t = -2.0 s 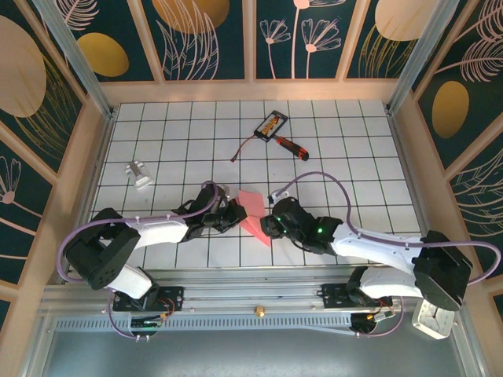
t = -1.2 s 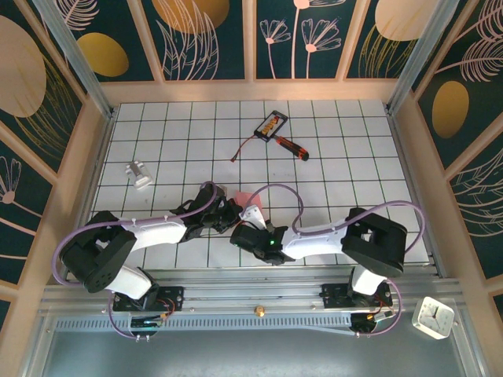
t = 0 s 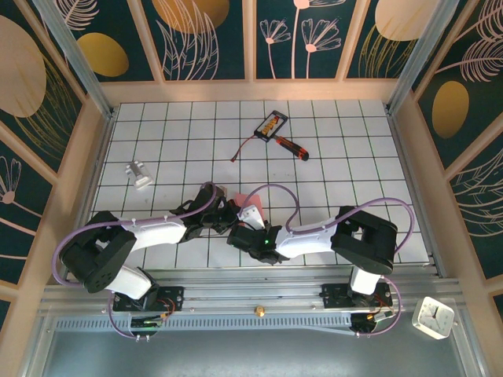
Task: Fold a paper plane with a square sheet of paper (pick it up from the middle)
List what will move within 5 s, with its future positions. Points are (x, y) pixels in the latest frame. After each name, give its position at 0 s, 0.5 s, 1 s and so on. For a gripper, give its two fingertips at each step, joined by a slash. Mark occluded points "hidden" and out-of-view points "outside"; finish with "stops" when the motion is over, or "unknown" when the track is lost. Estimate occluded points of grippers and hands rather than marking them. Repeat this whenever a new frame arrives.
pink paper sheet: (249, 216) (248, 217) (248, 218) (249, 221) (249, 223) (248, 223) (247, 225) (247, 229) (248, 233) stops
robot's left gripper: (244, 216)/(245, 216) (244, 217)/(244, 217) (245, 216)/(245, 216) (239, 213)/(245, 208) (234, 217)/(239, 212) (236, 225)/(240, 221) (239, 220)/(246, 214) (239, 219)/(246, 214) (236, 224)/(243, 218) (244, 221)/(250, 217) (248, 222)/(254, 218)
robot's right gripper: (254, 229)/(262, 226) (254, 227)/(257, 225) (255, 225)/(256, 225) (261, 230)/(262, 230) (262, 229)/(263, 229) (259, 230)/(260, 230) (259, 231)/(260, 231) (259, 234)/(259, 234) (263, 239)/(264, 239) (264, 239)/(264, 239) (260, 236)/(260, 236)

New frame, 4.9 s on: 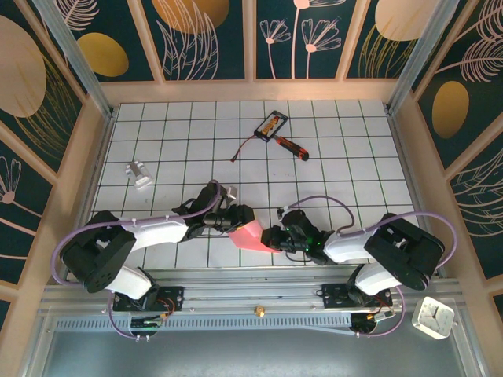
robot's left gripper: (249, 221)/(255, 217) (244, 220)/(251, 217) (237, 224)/(243, 220) (238, 224)/(245, 219) (240, 222)/(247, 218) (240, 222)/(247, 218) (240, 223)/(246, 219) (242, 218)/(249, 215) (239, 217)/(250, 214) (232, 221)/(238, 218) (231, 228)/(232, 228)

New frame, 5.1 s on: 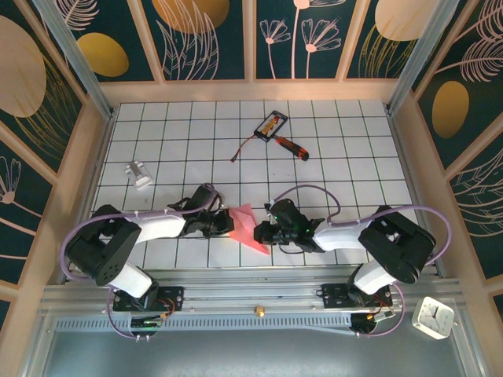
pink paper sheet: (245, 226) (250, 226) (250, 226) (251, 227) (252, 225) (249, 230) (246, 235) (244, 236) (245, 234) (255, 222) (256, 223)
robot's left gripper: (232, 228)/(233, 228) (239, 221)/(240, 221) (238, 222)/(239, 222) (235, 220)/(242, 218) (231, 208)/(239, 206) (227, 210)/(235, 207) (228, 212)/(236, 209) (229, 214)/(237, 211) (224, 213)/(232, 210) (239, 219)/(242, 218) (247, 222)/(247, 222)
robot's right gripper: (254, 235)/(254, 235) (254, 235)/(254, 235) (257, 236)/(258, 236) (260, 235)/(260, 235) (263, 230)/(263, 230) (261, 237)/(262, 236) (260, 244)/(260, 244) (260, 244)/(261, 244) (261, 240)/(261, 240) (264, 228)/(264, 229) (262, 230)/(262, 230)

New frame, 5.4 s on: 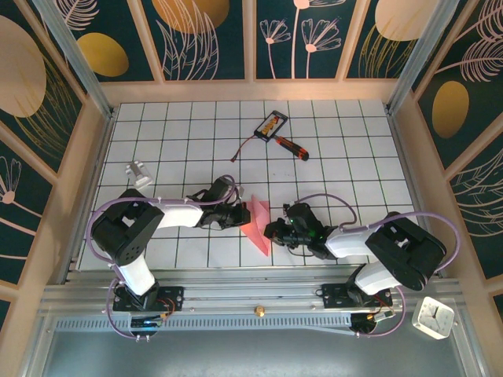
robot's left gripper: (249, 220)/(249, 220) (246, 219)/(249, 219) (259, 212)/(259, 212) (262, 218)/(262, 218) (262, 218)/(262, 218) (261, 216)/(262, 216) (260, 218)/(262, 217) (261, 218)/(263, 217) (255, 217)/(257, 217) (252, 219)/(253, 218) (252, 219)/(252, 219)

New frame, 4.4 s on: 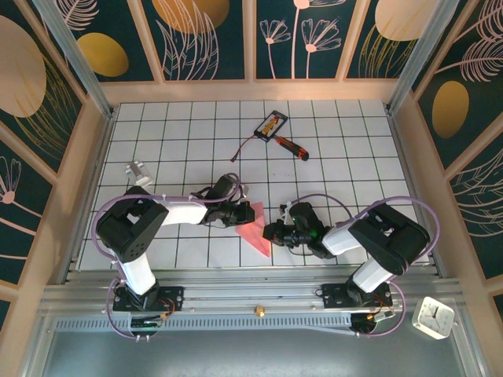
robot's right gripper: (262, 234)/(262, 235) (261, 234)/(262, 234) (267, 232)/(269, 233) (259, 227)/(260, 227) (262, 239)/(262, 239) (264, 242)/(265, 242) (256, 238)/(257, 238) (259, 241)/(259, 241) (262, 244)/(262, 244) (268, 247)/(269, 247) (262, 247)/(262, 247)

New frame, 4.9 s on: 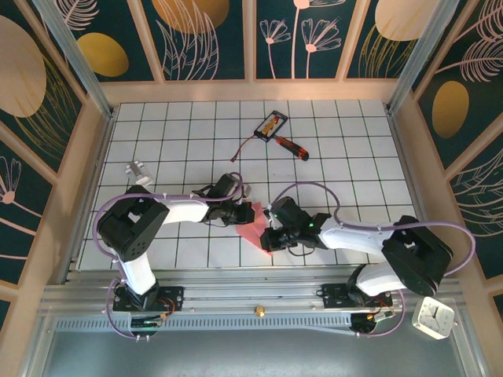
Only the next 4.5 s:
robot's left gripper: (252, 219)/(252, 219) (252, 219)/(252, 219) (252, 219)/(252, 219) (252, 218)/(253, 218) (252, 218)/(253, 218) (252, 218)/(253, 218) (253, 212)/(255, 212) (265, 236)/(266, 236) (266, 234)/(266, 234) (254, 220)/(254, 220)
robot's right gripper: (262, 245)/(262, 245) (264, 248)/(265, 248) (269, 246)/(269, 246) (272, 248)/(272, 248) (271, 245)/(271, 245) stops

